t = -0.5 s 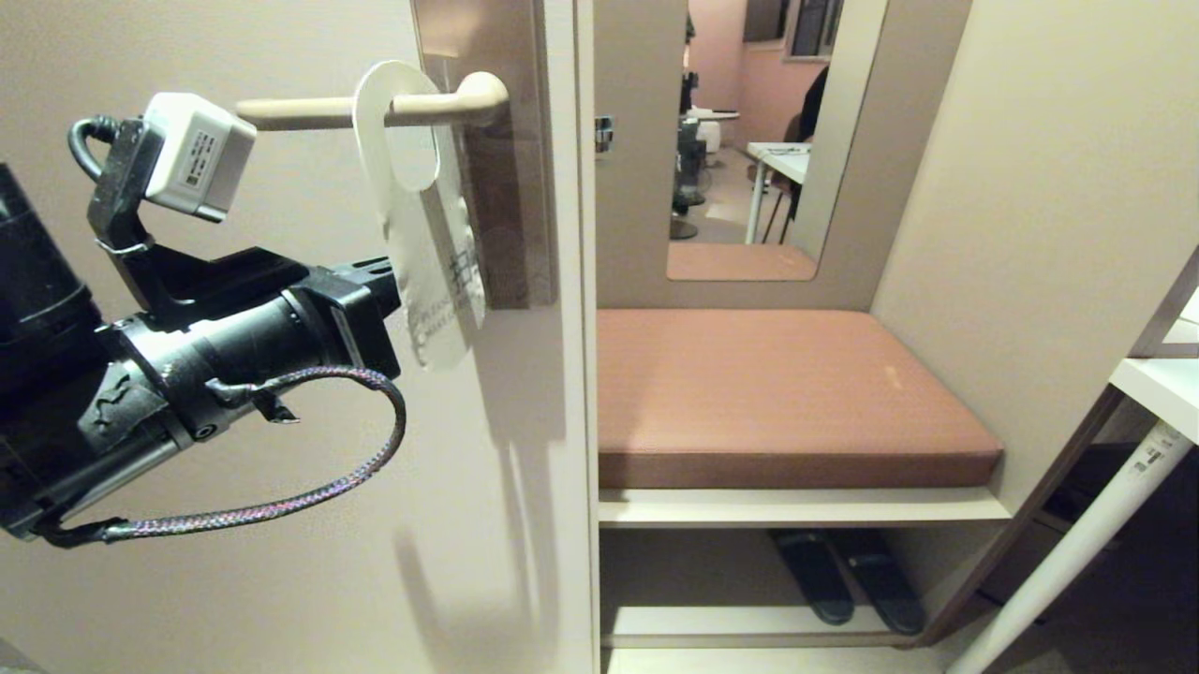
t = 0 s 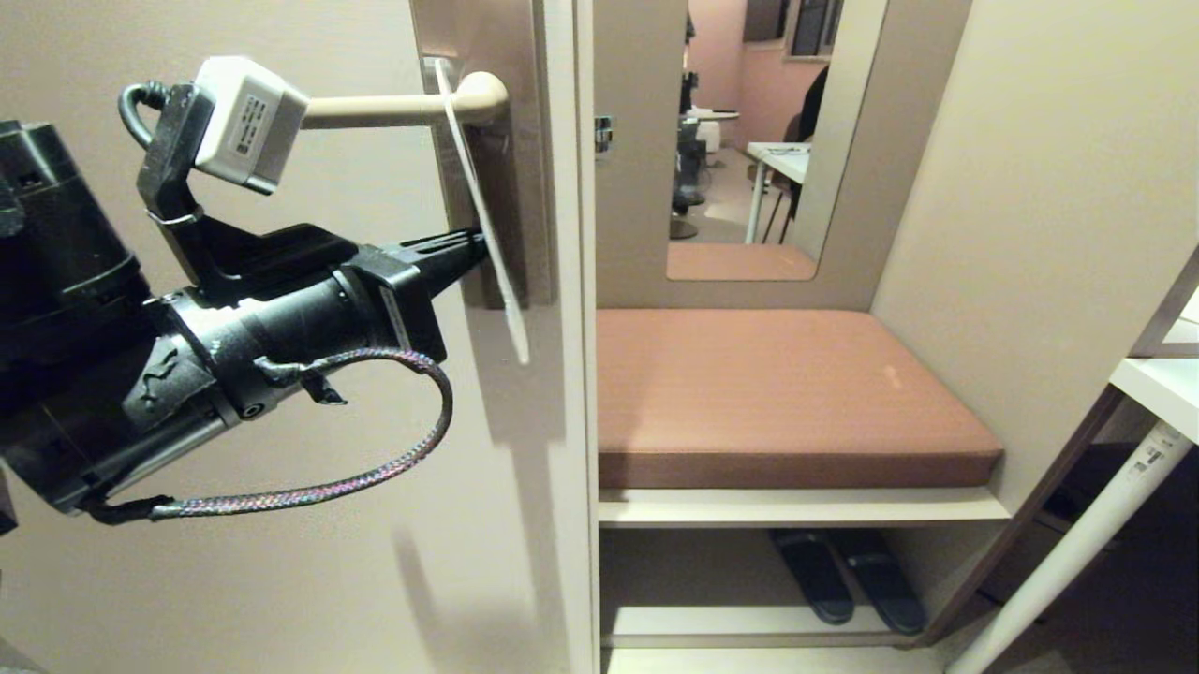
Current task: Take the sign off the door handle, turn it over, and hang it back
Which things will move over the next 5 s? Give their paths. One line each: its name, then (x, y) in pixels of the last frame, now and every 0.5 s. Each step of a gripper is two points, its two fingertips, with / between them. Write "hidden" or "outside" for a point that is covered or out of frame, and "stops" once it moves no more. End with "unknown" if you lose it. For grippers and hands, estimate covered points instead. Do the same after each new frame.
robot's left gripper: (483, 244)/(485, 245) (504, 246)/(506, 247) (516, 240)/(519, 241) (504, 236)/(506, 236) (440, 249)/(442, 249) (332, 305)/(334, 305) (248, 433)/(250, 434) (132, 549)/(135, 549) (69, 663)/(72, 663) outside outside

